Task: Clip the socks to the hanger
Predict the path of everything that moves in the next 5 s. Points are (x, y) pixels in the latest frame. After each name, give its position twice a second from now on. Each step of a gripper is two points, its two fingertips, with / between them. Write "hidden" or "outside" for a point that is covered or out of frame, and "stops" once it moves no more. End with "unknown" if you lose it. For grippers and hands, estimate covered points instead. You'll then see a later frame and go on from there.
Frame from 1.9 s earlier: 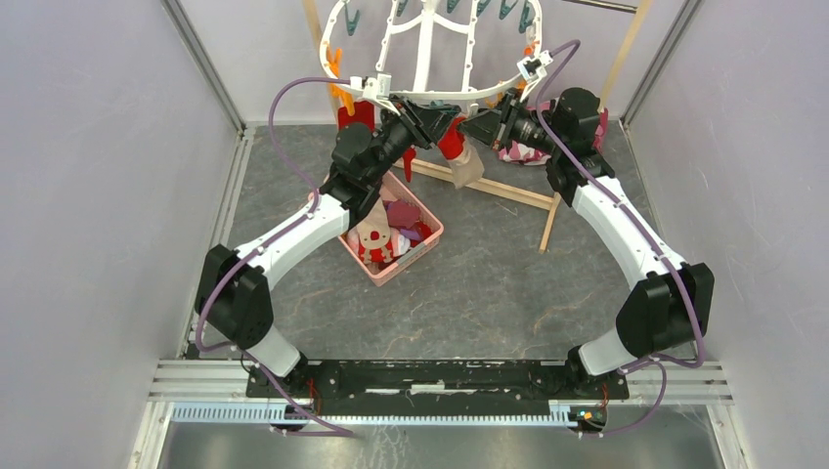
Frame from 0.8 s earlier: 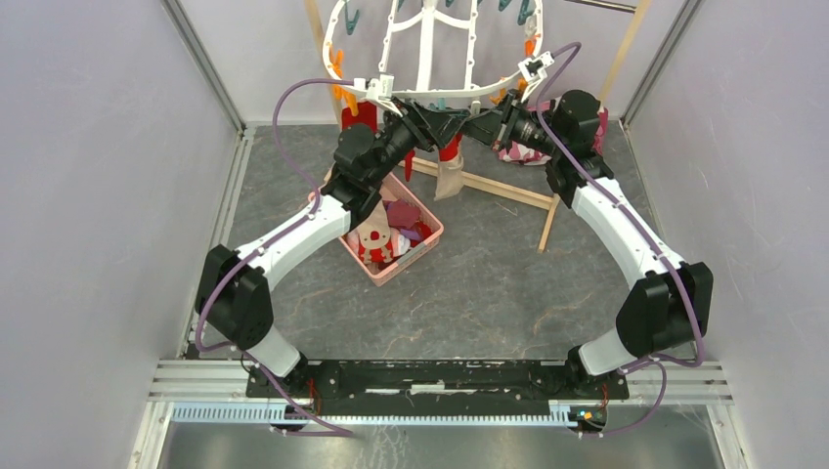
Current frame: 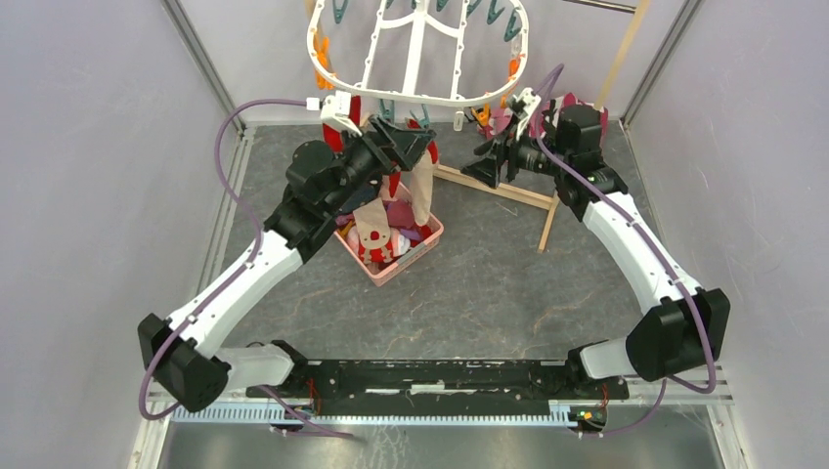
beige reindeer sock with red cuff: (421, 175) (438, 140) (420, 165) (438, 158) (429, 157) (436, 152) (435, 154) (427, 158) (432, 156) stops
beige reindeer sock with red cuff: (373, 233) (373, 233) (373, 233) (373, 233) (373, 233) (376, 223) (397, 220) (426, 226) (449, 233) (472, 241) (471, 242)
plain red sock: (339, 130) (368, 131) (344, 142) (357, 135) (356, 143) (360, 138) (358, 138) (353, 144) (357, 143) stops
red sock with white pompom: (394, 159) (416, 141) (397, 163) (409, 154) (406, 155) (412, 152) (410, 152) (403, 155) (407, 153) stops
robot's left gripper: (410, 134)/(433, 132) (390, 172)/(415, 174) (369, 227)/(388, 226) (345, 236)/(362, 230) (361, 224)/(366, 222) (370, 212)/(370, 212) (385, 196)/(385, 196) (434, 225)/(434, 225) (459, 229)/(459, 229) (470, 233)/(470, 233) (451, 227)/(451, 227)
robot's right gripper: (463, 168)/(476, 150) (483, 222)/(493, 193) (496, 249)/(503, 220) (497, 247)/(506, 220) (495, 246)/(504, 219) (495, 246)/(503, 220) (494, 243)/(494, 212) (480, 261)/(477, 232) (488, 257)/(488, 231) (490, 247)/(493, 226) (488, 242)/(488, 220)

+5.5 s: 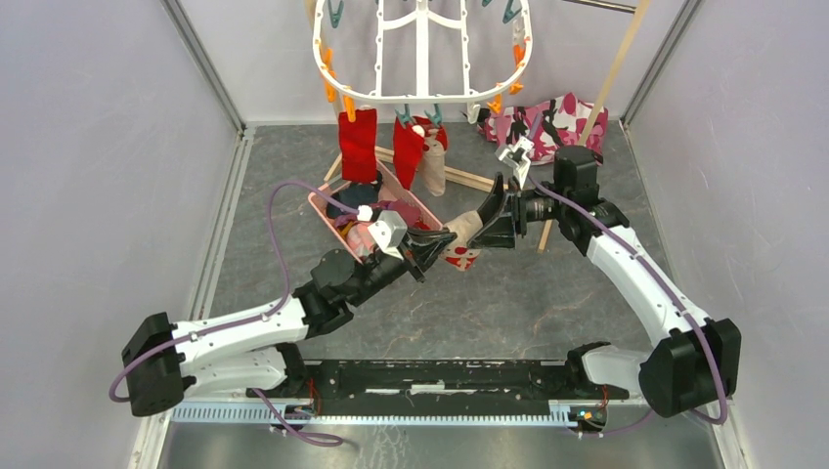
beige reindeer sock with red cuff: (462, 241) (464, 243) (465, 245) (479, 248) (493, 251) (492, 258) (490, 264) (475, 255) (460, 245) (456, 233) (465, 217)
robot's left gripper: (456, 232)/(456, 232) (459, 249)/(459, 249) (460, 254)/(460, 254) (416, 260)/(433, 292) (441, 258)/(456, 278) (469, 243)/(470, 254) (488, 246)/(488, 247) (458, 229)/(458, 229) (455, 221)/(455, 221) (462, 219)/(462, 219) (442, 221)/(446, 224)
robot's right gripper: (468, 243)/(465, 227) (464, 227)/(462, 214) (463, 224)/(463, 224) (486, 250)/(486, 250) (490, 267)/(490, 267) (486, 272)/(486, 272) (485, 275)/(485, 275) (482, 266)/(482, 266) (479, 263)/(475, 245) (467, 238)/(465, 214) (467, 200)/(467, 200)

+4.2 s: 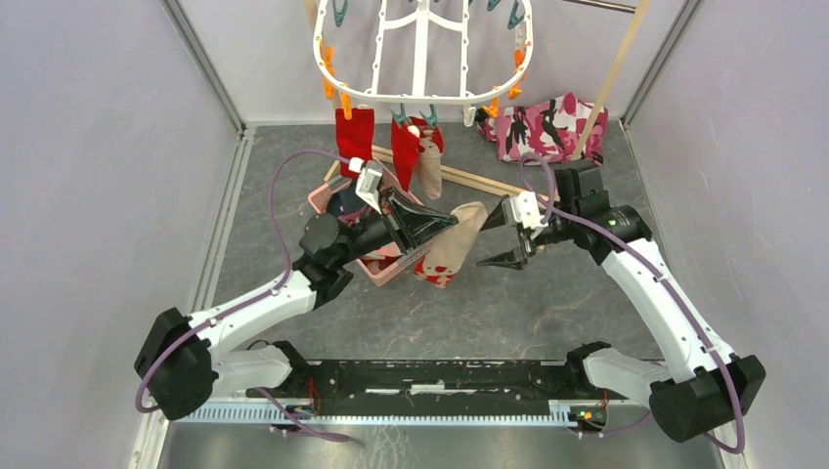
beige reindeer sock with red cuff: (451, 244) (460, 227) (467, 206) (463, 209) (456, 219) (446, 241) (437, 248) (439, 245) (446, 249) (461, 251) (476, 251)
robot's left gripper: (457, 217)/(457, 217) (462, 216)/(462, 216) (423, 239)/(425, 234) (438, 253)/(432, 224) (456, 240)/(449, 215) (437, 216)/(437, 216) (440, 192)/(440, 192) (460, 215)/(460, 215) (467, 212)/(467, 212) (444, 214)/(458, 239) (455, 239)/(465, 263)
robot's right gripper: (477, 262)/(472, 231) (464, 221)/(463, 219) (473, 194)/(473, 194) (469, 191)/(469, 191) (469, 201)/(469, 201) (479, 240)/(478, 238) (486, 256)/(483, 222) (472, 244)/(472, 213) (465, 237)/(465, 228) (477, 226)/(477, 226) (480, 235)/(480, 235)

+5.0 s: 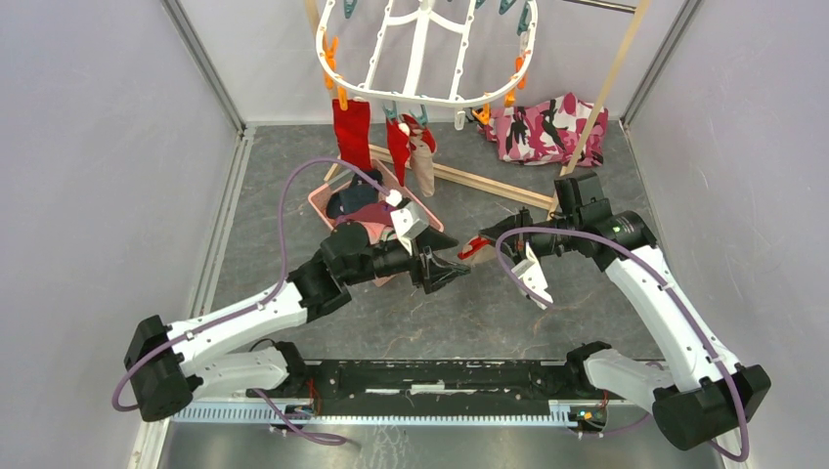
beige reindeer sock with red cuff: (477, 251) (467, 248) (457, 244) (447, 241) (437, 237) stops
robot's left gripper: (459, 242)/(470, 267) (466, 245)/(475, 262) (468, 249)/(468, 249) (447, 234)/(447, 234) (436, 229)/(436, 229) (434, 226)/(434, 226) stops
robot's right gripper: (480, 235)/(480, 235) (479, 236)/(479, 236) (482, 243)/(477, 230) (479, 203)/(484, 170) (458, 170)/(468, 141) (452, 152)/(465, 126) (448, 137)/(465, 109) (445, 132)/(463, 106) (443, 128)/(461, 102) (443, 126)/(463, 100) (447, 125)/(470, 97)

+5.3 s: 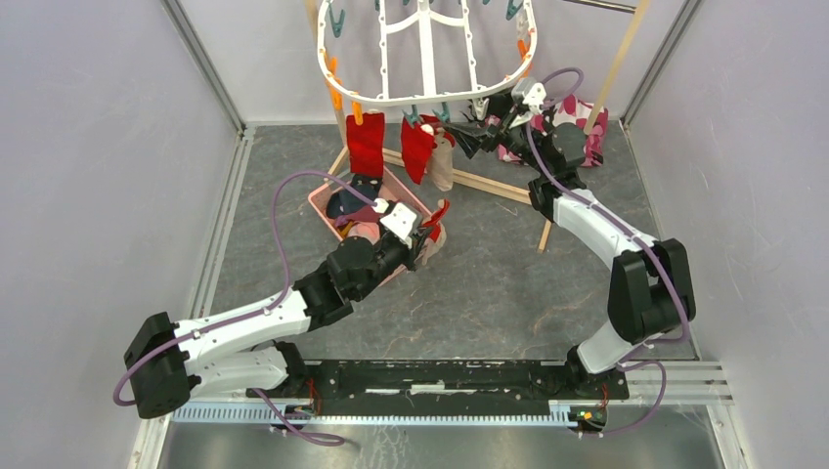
robot's right gripper: (446, 123)/(468, 95) (451, 119)/(472, 91) (459, 115)/(478, 88) (466, 117)/(485, 89) (470, 119)/(489, 92) (472, 120)/(490, 95) (475, 120)/(493, 94) (471, 137)/(487, 107) (468, 133)/(485, 101) (466, 121)/(483, 88) (466, 119)/(482, 86)

